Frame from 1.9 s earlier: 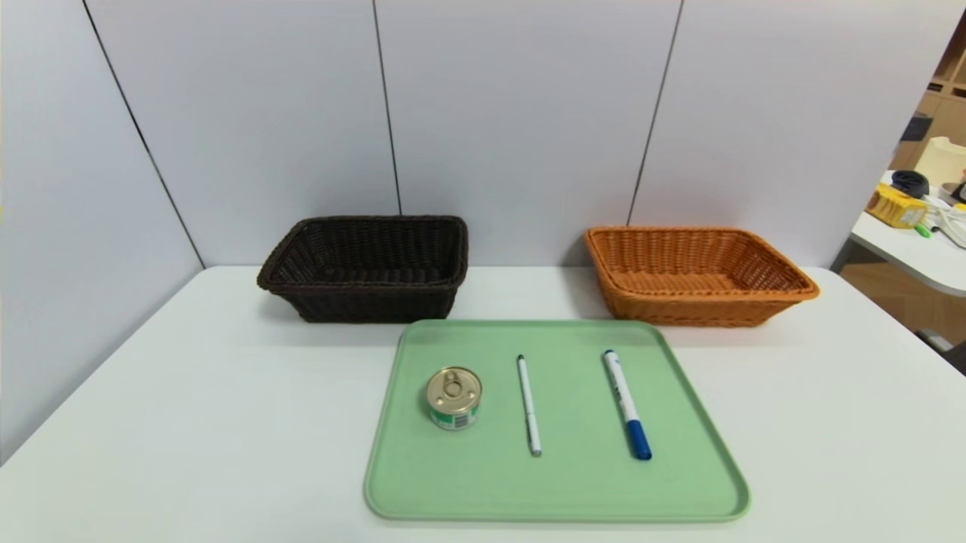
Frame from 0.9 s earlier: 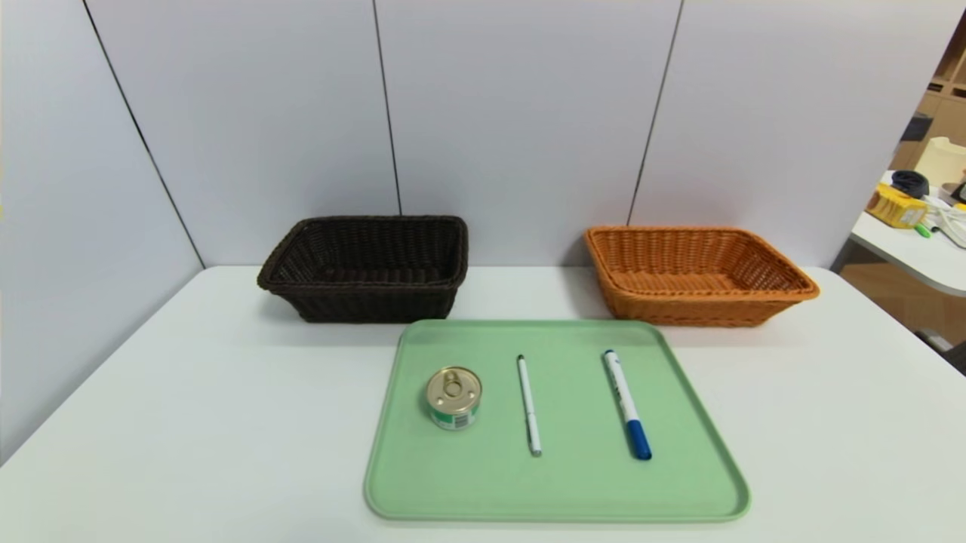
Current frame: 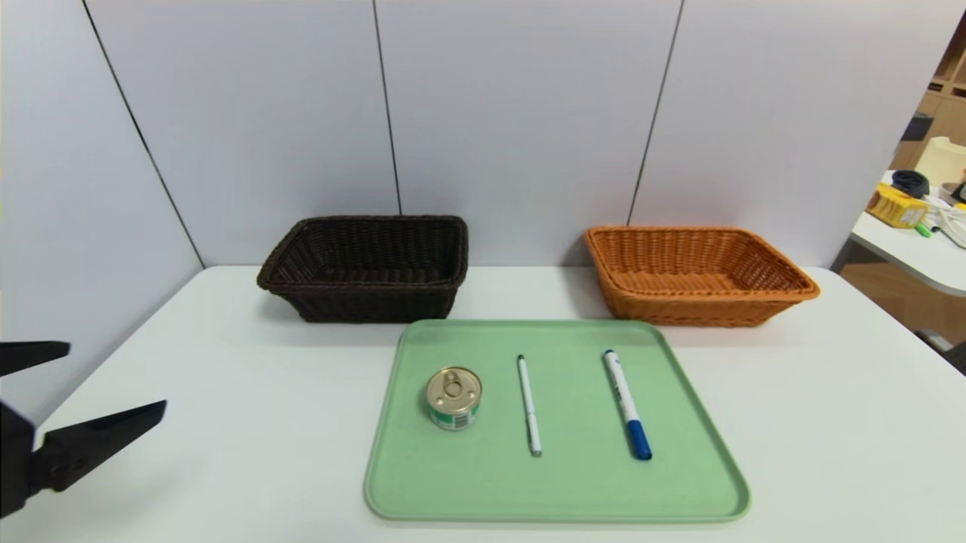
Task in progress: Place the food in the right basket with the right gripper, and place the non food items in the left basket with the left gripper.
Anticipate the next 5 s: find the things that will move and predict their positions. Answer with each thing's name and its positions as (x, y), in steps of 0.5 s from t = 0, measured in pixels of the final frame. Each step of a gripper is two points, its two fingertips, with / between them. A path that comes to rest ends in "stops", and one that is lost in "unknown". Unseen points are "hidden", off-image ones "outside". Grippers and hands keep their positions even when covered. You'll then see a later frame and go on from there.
robot's left gripper: (84, 343)/(175, 395) (285, 364)/(358, 419) (393, 383)/(486, 420) (469, 363)/(561, 394) (513, 358)/(600, 379) (504, 371)/(583, 388) (496, 377)/(573, 388) (486, 380)/(561, 387) stops

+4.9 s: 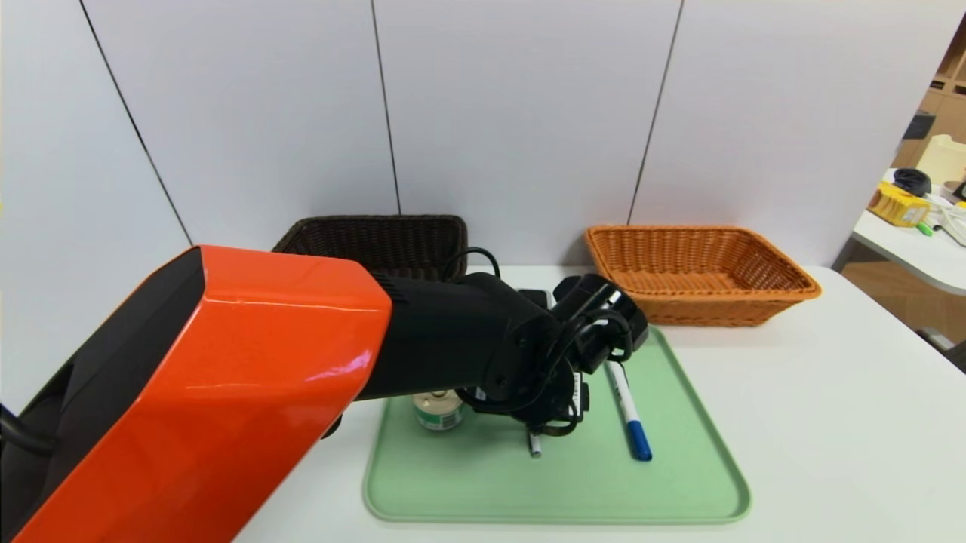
thin white pen: (528, 404) (528, 404) (528, 404) (525, 403) (522, 401) (522, 381) (506, 311) (426, 251) (370, 220) (364, 233) (364, 255)
robot's left gripper: (488, 385)/(563, 391) (488, 387)/(563, 391) (491, 390)/(558, 395) (513, 400)/(534, 402) (522, 401)/(525, 401) (522, 372)/(524, 372) (499, 300)/(501, 300) (415, 241)/(418, 241) (371, 216)/(373, 216) (366, 227)/(367, 228) (369, 252)/(369, 253)

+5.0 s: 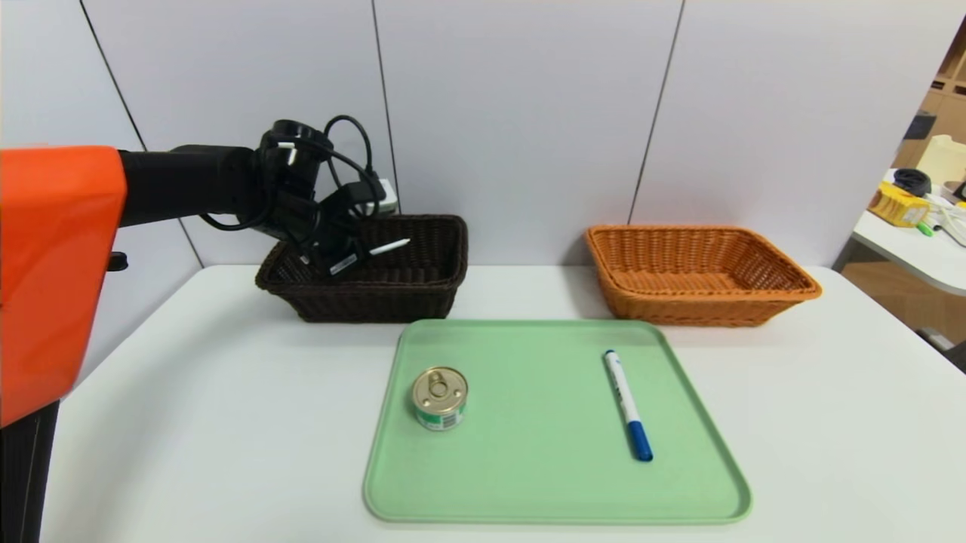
thin white pen: (364, 255) (368, 285) (366, 284) (365, 284) hidden hidden (365, 284) stops
robot's left gripper: (369, 252)/(369, 253) (366, 249)/(375, 268) (357, 221)/(376, 258) (396, 200)/(434, 242) (504, 258)/(580, 291) (553, 350)/(643, 370) (556, 365)/(638, 388) (573, 363)/(653, 388) (571, 365)/(648, 390) stops

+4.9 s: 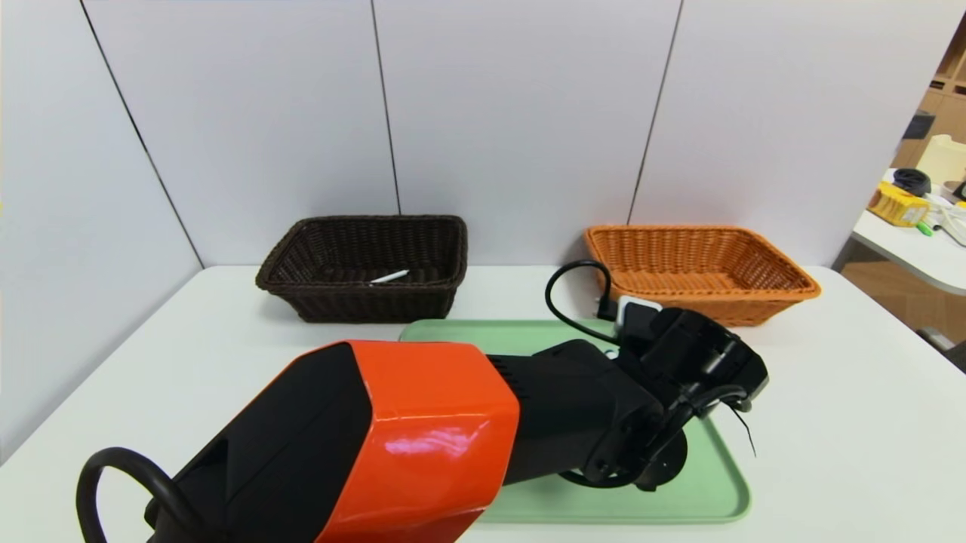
white marker with blue cap: (626, 404) (626, 404) (626, 404) (624, 404) (622, 404) (620, 404) (552, 347) (470, 282) (392, 229) (362, 228) (360, 245)
robot's left gripper: (570, 367)/(644, 389) (564, 365)/(638, 385) (564, 369)/(638, 388) (563, 370)/(637, 388) (581, 376)/(617, 385) (596, 378)/(602, 380) (556, 341)/(562, 343) (463, 261)/(468, 264) (391, 217)/(395, 221) (371, 221)/(374, 225) (376, 243)/(378, 247)

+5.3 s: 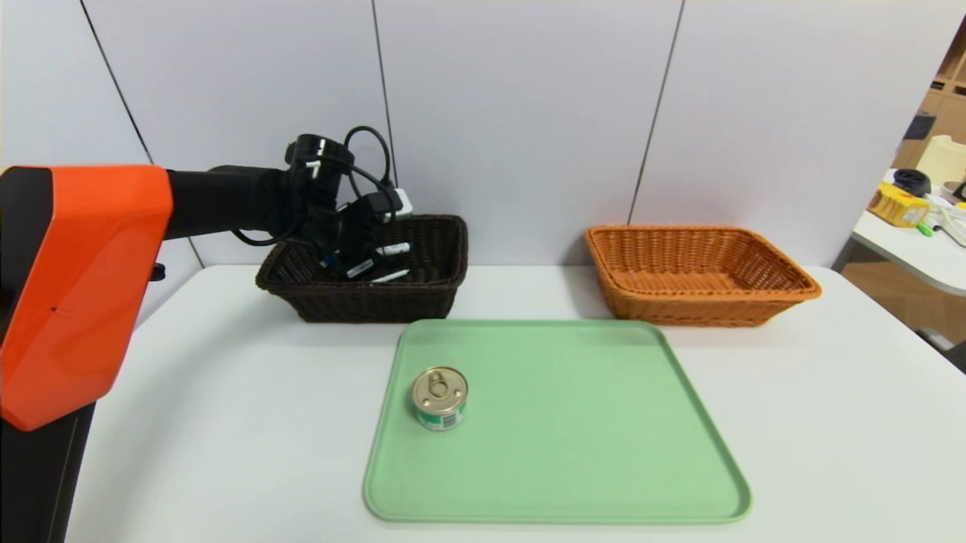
robot's left gripper: (378, 250)/(380, 254) (372, 238)/(385, 265) (347, 198)/(372, 240) (289, 170)/(336, 216) (141, 220)/(234, 252) outside/(124, 350) outside/(78, 473) outside outside stops

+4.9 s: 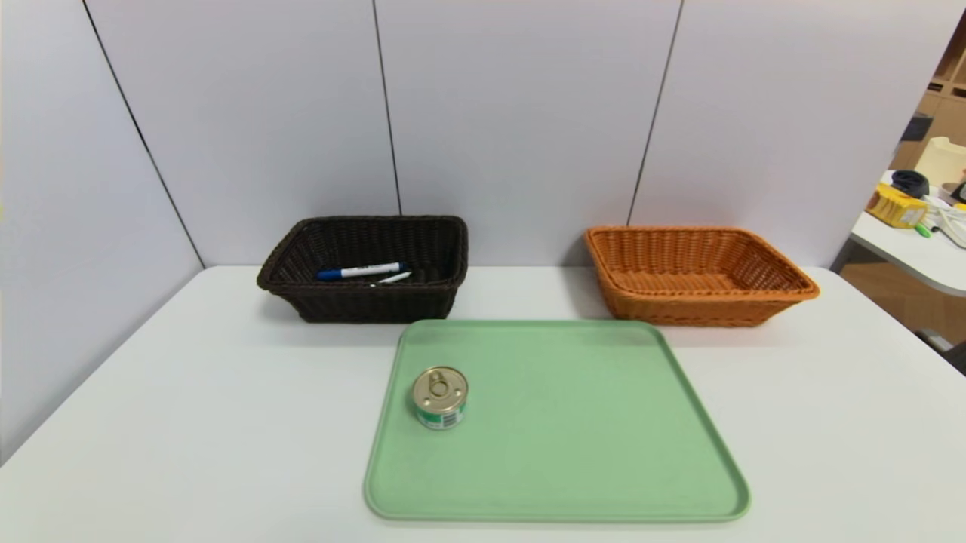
robot's right gripper: outside outside outside (958, 528)/outside (820, 381)/(904, 361) (654, 363)/(704, 320) (594, 420)/(616, 347) (550, 427)/(572, 354) (497, 440)/(518, 363) (467, 444)/(489, 370) (445, 442)/(469, 369)

